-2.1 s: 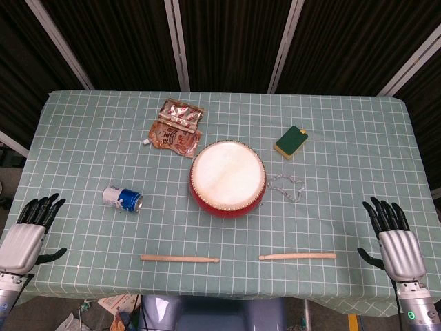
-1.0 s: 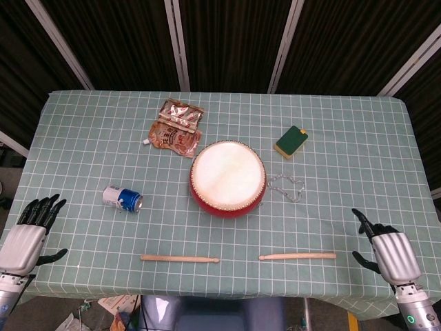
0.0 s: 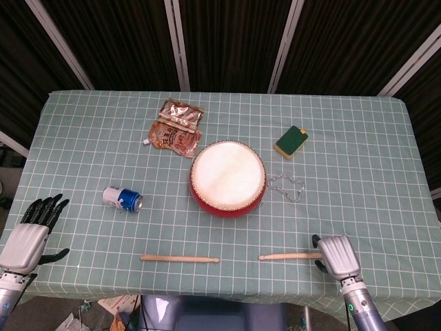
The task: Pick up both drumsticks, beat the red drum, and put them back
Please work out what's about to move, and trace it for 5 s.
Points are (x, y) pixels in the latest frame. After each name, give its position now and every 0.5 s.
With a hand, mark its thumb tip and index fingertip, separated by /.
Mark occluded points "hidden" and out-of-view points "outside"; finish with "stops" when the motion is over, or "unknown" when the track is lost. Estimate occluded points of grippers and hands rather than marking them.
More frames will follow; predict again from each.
wooden drumstick: (298, 256) (298, 256) (298, 256) (297, 255) (295, 253) (296, 252) (299, 251) (305, 246) (309, 245) (316, 242) (317, 242)
left robot hand: (69, 250)/(69, 200) (70, 250)/(69, 200) (69, 250)/(69, 200) (69, 250)/(69, 199) (70, 250)/(69, 199) (74, 250)/(75, 202) (96, 250)/(100, 218) (126, 254)/(128, 241) (143, 260)/(146, 247) (148, 260)/(150, 249) (155, 263)/(157, 252)
right robot hand: (316, 261)/(316, 247) (318, 259)/(318, 248) (319, 260)/(319, 251) (319, 258)/(319, 251) (318, 257)/(319, 249) (322, 257)/(323, 250) (326, 257)/(327, 250) (331, 253)/(332, 246) (335, 253)/(336, 246) (341, 251)/(342, 244) (342, 251)/(343, 244)

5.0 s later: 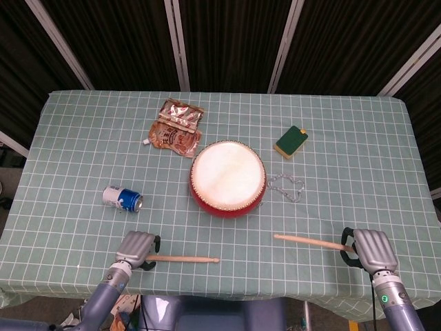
wooden drumstick: (180, 259) (179, 256) (174, 235) (168, 208) (169, 179) (173, 165) (176, 157) (173, 153) (162, 153) (176, 153) (203, 159)
wooden drumstick: (317, 242) (317, 242) (316, 240) (312, 234) (307, 210) (291, 186) (269, 172) (264, 155) (269, 175) (291, 139) (309, 139)
left robot hand: (155, 263)/(157, 252) (154, 260)/(153, 253) (149, 242)/(147, 234) (141, 215)/(136, 207) (141, 185)/(135, 177) (145, 170)/(140, 161) (148, 161)/(143, 154) (146, 157)/(141, 150) (136, 159)/(131, 151) (150, 157)/(144, 150) (176, 161)/(174, 153)
right robot hand: (342, 251)/(343, 244) (342, 251)/(344, 245) (340, 250)/(342, 243) (338, 244)/(340, 237) (334, 221)/(337, 214) (319, 197)/(321, 190) (296, 180)/(299, 173) (292, 165)/(294, 158) (296, 182)/(296, 174) (317, 152)/(320, 146) (334, 154)/(338, 146)

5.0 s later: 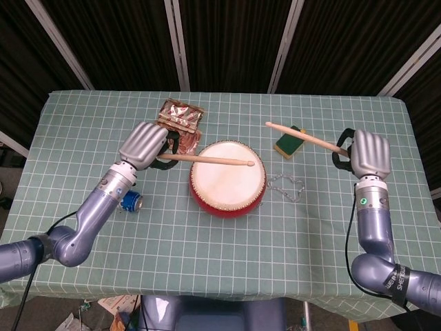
wooden drumstick: (203, 159) (210, 165) (201, 173) (200, 147) (200, 121) (191, 122) (184, 128) (198, 137) (220, 152) (212, 171) (210, 174)
wooden drumstick: (309, 139) (322, 138) (328, 139) (317, 139) (294, 141) (274, 156) (276, 176) (289, 161) (311, 155) (321, 156) (324, 157)
left robot hand: (176, 161)/(174, 153) (183, 167)/(181, 159) (174, 175)/(173, 168) (173, 152)/(170, 144) (172, 128)/(167, 120) (163, 128)/(159, 120) (157, 134)/(153, 126) (171, 142)/(167, 133) (192, 154)/(190, 147) (186, 171)/(187, 164) (182, 173)/(183, 165)
right robot hand: (334, 154)/(338, 146) (345, 153)/(350, 146) (351, 155)/(355, 148) (342, 154)/(346, 147) (320, 154)/(324, 146) (300, 164)/(302, 156) (300, 179)/(300, 171) (314, 166)/(314, 158) (338, 164)/(340, 157) (348, 166)/(350, 159) (351, 167)/(354, 160)

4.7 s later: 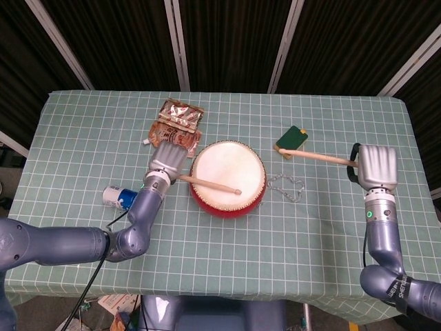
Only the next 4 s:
wooden drumstick: (203, 183) (214, 168) (183, 191) (174, 220) (183, 232) (185, 230) stops
wooden drumstick: (322, 157) (325, 157) (329, 177) (338, 213) (338, 227) (338, 227) (338, 225) (336, 222) (336, 222)
left robot hand: (176, 181)/(178, 172) (187, 168)/(185, 160) (154, 194)/(151, 187) (147, 225)/(144, 217) (157, 235)/(154, 228) (158, 233)/(159, 221) (154, 233)/(160, 211) (140, 234)/(148, 196) (127, 231)/(134, 186)
right robot hand: (349, 167)/(351, 160) (353, 168)/(356, 161) (356, 185)/(359, 179) (365, 221)/(367, 214) (364, 234)/(365, 227) (366, 234)/(366, 226) (369, 235)/(368, 217) (373, 233)/(372, 196) (374, 228)/(378, 185)

